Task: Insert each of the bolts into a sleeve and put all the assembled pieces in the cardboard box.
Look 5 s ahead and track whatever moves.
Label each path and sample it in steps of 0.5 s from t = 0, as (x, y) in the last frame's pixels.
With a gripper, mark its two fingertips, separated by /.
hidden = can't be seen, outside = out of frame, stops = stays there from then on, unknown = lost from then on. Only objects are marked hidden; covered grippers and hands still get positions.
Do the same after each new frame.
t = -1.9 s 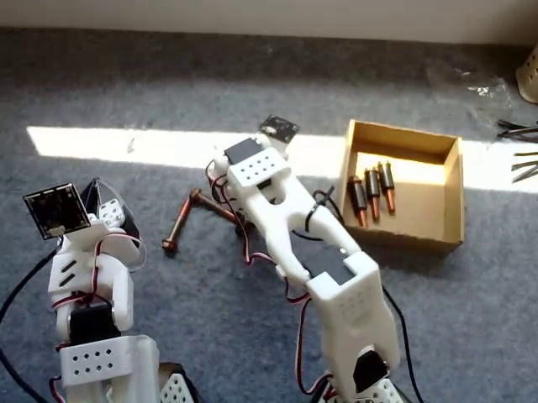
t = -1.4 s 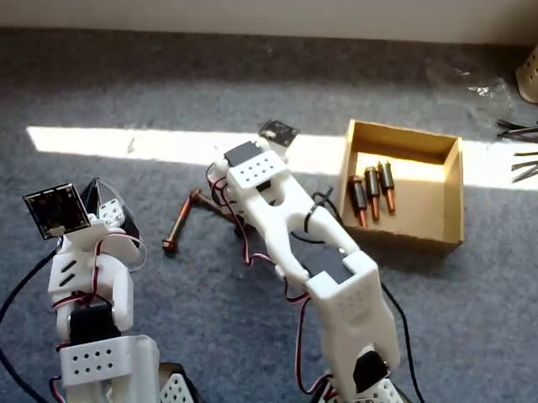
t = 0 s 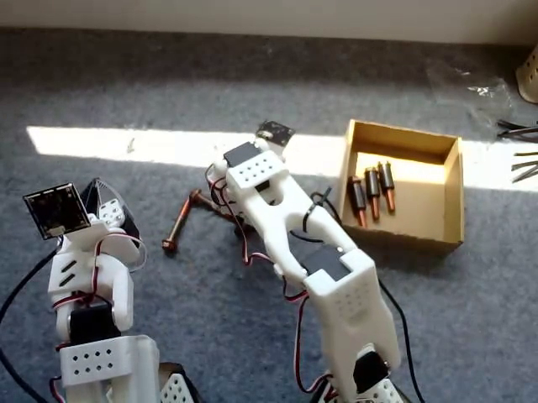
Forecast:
black metal sleeve: (243, 226) (243, 226) (244, 226) (252, 225) (272, 228) (278, 233) (282, 238) hidden hidden (305, 196) (307, 200)
left gripper: (93, 180)/(98, 180) (93, 180)/(98, 180) (93, 180)/(98, 180) (93, 180)/(98, 180) (95, 181)/(100, 181) (102, 186)/(107, 185) (102, 186)/(107, 185) (102, 186)/(107, 185) (102, 186)/(107, 185) (110, 186)/(115, 186) (132, 188)/(137, 188)
right gripper: (237, 222)/(249, 229) (237, 222)/(249, 229) (238, 222)/(250, 229) (246, 223)/(258, 228) (265, 230)/(279, 229) (273, 236)/(285, 231) (278, 236)/(290, 230) (284, 213)/(296, 208) (292, 199)/(304, 194) (299, 199)/(312, 194) (300, 202)/(313, 198)

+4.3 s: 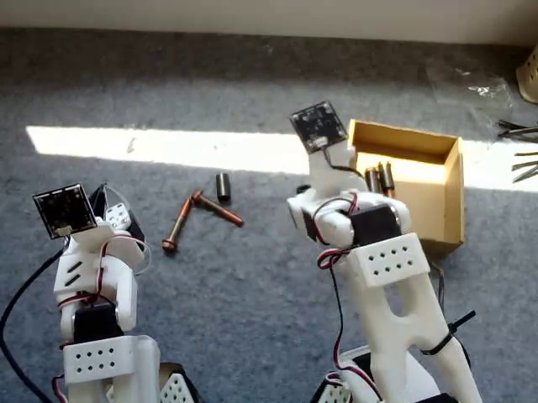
black metal sleeve: (304, 195) (306, 199) (308, 202) (310, 204) (320, 200) stops
left gripper: (102, 186)/(107, 185) (123, 188)/(128, 187) (145, 190)/(150, 190) (155, 182)/(162, 183) (176, 196)/(184, 197) (186, 196)/(204, 201) (189, 198)/(208, 204) (185, 197)/(206, 202) (186, 198)/(206, 203) (189, 199)/(209, 203) (191, 199)/(211, 203)
right gripper: (298, 197)/(311, 192) (300, 201)/(313, 196) (301, 204)/(314, 200) (303, 206)/(317, 202) (314, 201)/(327, 198) stops

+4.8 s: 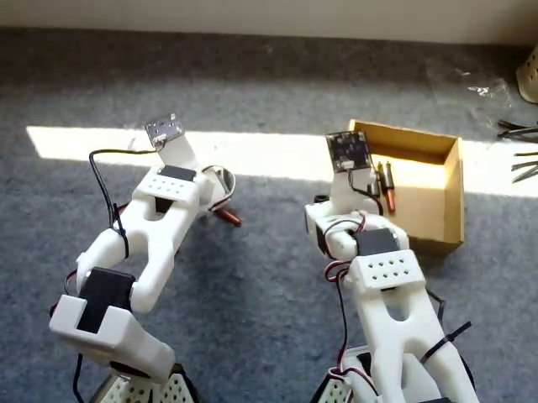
copper-coloured bolt: (216, 208) (211, 213) (206, 217) (206, 218) (208, 218) (208, 217) (206, 217) (207, 216) (205, 192) (203, 161) (209, 155)
black metal sleeve: (322, 202) (322, 202) (322, 202) (322, 202) (322, 202) (322, 202) (322, 202) (322, 202) (311, 205) (297, 208) (277, 210)
left gripper: (191, 199)/(211, 203) (192, 199)/(212, 203) (194, 200)/(213, 202) (196, 200)/(212, 202) (199, 200)/(212, 201) (199, 199)/(211, 200) (198, 200)/(209, 200) (204, 198)/(215, 200) (201, 180)/(213, 182) (196, 158)/(208, 160) (201, 152)/(215, 155)
right gripper: (315, 204)/(329, 201) (315, 204)/(329, 201) (315, 204)/(329, 201) (315, 204)/(329, 201) (315, 204)/(329, 201) (315, 204)/(329, 201) (315, 204)/(329, 201) (315, 204)/(329, 201) (303, 207)/(318, 203) (287, 210)/(304, 205) (267, 211)/(285, 205)

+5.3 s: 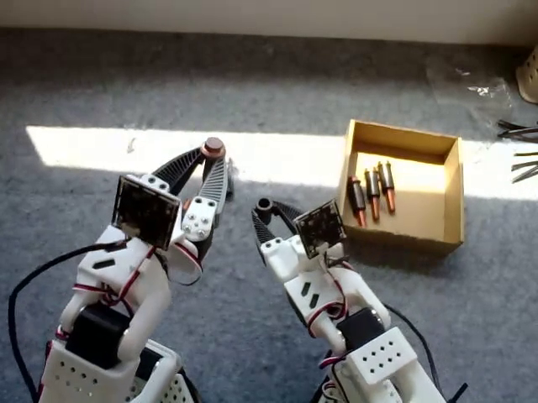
copper-coloured bolt: (214, 154) (220, 167) (240, 173) (234, 171) (227, 169) (226, 170) (232, 172) (231, 171) (236, 175) (239, 180) (242, 185)
black metal sleeve: (264, 210) (238, 214) (245, 223) (245, 223) (245, 222) (247, 223) (250, 224) (250, 219) (250, 224) stops
left gripper: (205, 151)/(221, 155) (211, 163)/(227, 169) (232, 170)/(249, 175) (225, 167)/(242, 172) (218, 166)/(236, 169) (218, 167)/(235, 170) (224, 169)/(241, 172) (222, 168)/(240, 171) (228, 171)/(245, 175) (231, 176)/(248, 181) (233, 181)/(250, 187)
right gripper: (255, 212)/(272, 205) (230, 218)/(246, 207) (237, 228)/(251, 217) (237, 227)/(252, 217) (237, 226)/(253, 216) (239, 229)/(255, 219) (242, 230)/(258, 219) (241, 225)/(257, 213) (242, 229)/(257, 216) stops

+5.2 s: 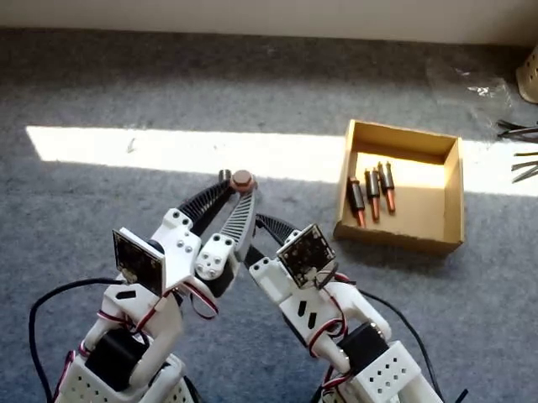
copper-coloured bolt: (243, 187) (247, 191) (244, 189) (243, 191) (242, 190) (240, 190) (240, 191) (242, 192) (243, 194) (244, 196) (247, 200)
left gripper: (234, 183)/(250, 190) (238, 187)/(255, 194) (235, 184)/(252, 191) (234, 186)/(252, 193) (233, 186)/(250, 193) (231, 186)/(248, 192) (231, 187)/(248, 193) (232, 189)/(249, 195) (234, 191)/(250, 196) (235, 192)/(252, 198) (238, 196)/(255, 203)

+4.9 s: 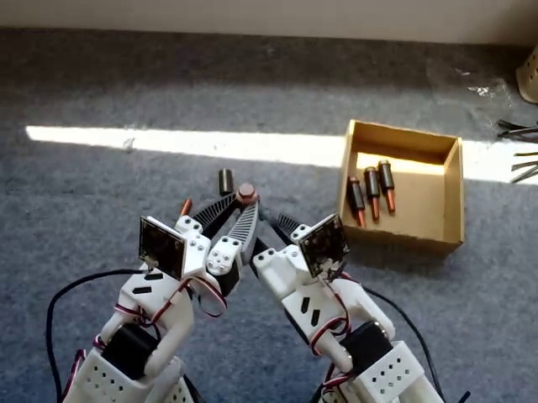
copper-coloured bolt: (247, 200) (248, 201) (265, 206) (311, 206) (347, 196) hidden (403, 191) (403, 192) (402, 192) hidden hidden
black metal sleeve: (258, 220) (258, 220) (266, 212) (311, 207) (347, 197) hidden hidden hidden hidden hidden hidden
left gripper: (238, 196)/(255, 202) (239, 197)/(256, 203) (237, 192)/(263, 198) (209, 176)/(222, 176) (209, 187)/(215, 186) (211, 188)/(216, 188) (211, 189)/(217, 188) (202, 185)/(207, 185) (187, 179)/(192, 179) (161, 175)/(166, 174) (122, 182)/(127, 181)
right gripper: (250, 223)/(265, 213) (250, 223)/(266, 213) (259, 214)/(274, 205) (302, 206)/(320, 202) (336, 197)/(357, 195) (381, 187)/(398, 186) (399, 182)/(413, 182) (399, 178)/(414, 179) (400, 174)/(419, 175) (388, 160)/(407, 160) (300, 172)/(316, 167)

